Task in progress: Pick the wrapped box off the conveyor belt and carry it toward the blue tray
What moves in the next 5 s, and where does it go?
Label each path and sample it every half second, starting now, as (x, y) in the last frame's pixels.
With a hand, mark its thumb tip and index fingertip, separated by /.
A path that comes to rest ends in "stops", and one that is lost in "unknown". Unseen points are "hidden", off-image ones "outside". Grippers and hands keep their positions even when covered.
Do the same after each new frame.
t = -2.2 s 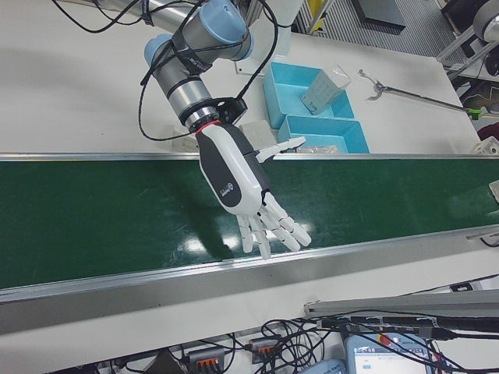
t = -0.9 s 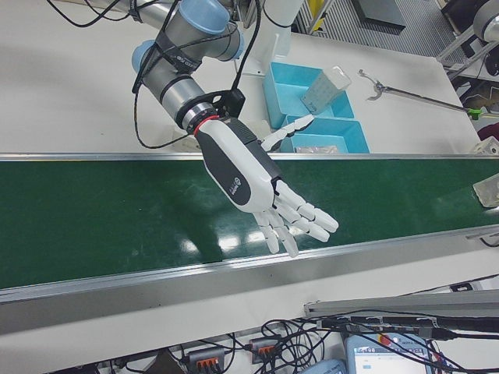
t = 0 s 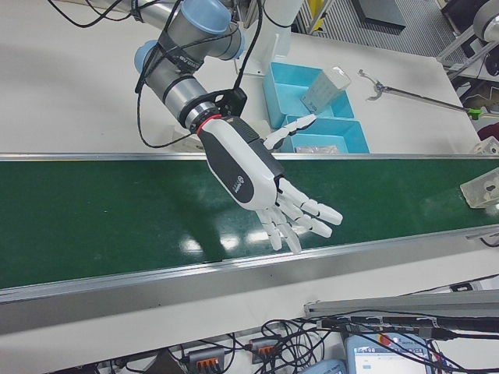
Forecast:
plastic-wrapped white box: (484, 189) (481, 187) (478, 186) (473, 186) (467, 186) (460, 186) (452, 187) (443, 187) (434, 188) (427, 188) (420, 188)
white five-fingered robot hand: (315, 117)/(342, 220) (315, 118)/(342, 217) (316, 118)/(343, 214) (317, 118)/(344, 209) (317, 121)/(343, 208) (316, 123)/(341, 209) stops

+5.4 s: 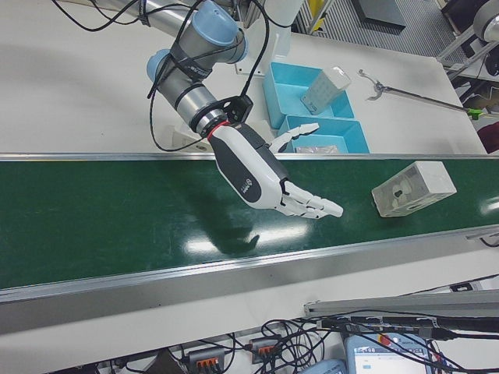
plastic-wrapped white box: (414, 189) (401, 189) (388, 190) (378, 191) (368, 191) (356, 191) (345, 192) (333, 187) (322, 181) (313, 174) (337, 139)
white five-fingered robot hand: (318, 125)/(342, 212) (317, 127)/(341, 209) (317, 129)/(340, 206) (317, 130)/(340, 204) (315, 132)/(338, 206) (313, 137)/(337, 208) (311, 141)/(335, 211) (313, 144)/(333, 206) (315, 146)/(331, 201) (318, 146)/(330, 194) (342, 112)/(353, 163)

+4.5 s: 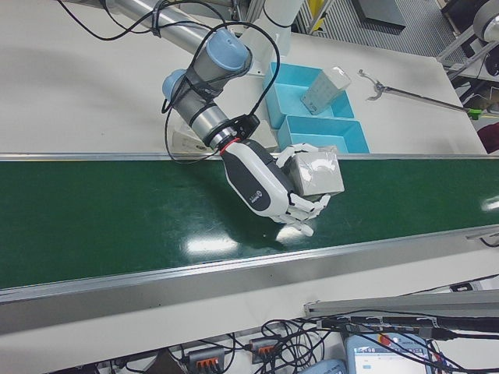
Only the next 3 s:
plastic-wrapped white box: (311, 176) (336, 142) (355, 111) (366, 88) (363, 88) (349, 109) (334, 130)
white five-fingered robot hand: (317, 149)/(328, 196) (341, 115)/(351, 165) (359, 85)/(370, 135) (369, 64)/(382, 108) (374, 56)/(391, 96) (375, 59)/(397, 97) (376, 62)/(403, 98)

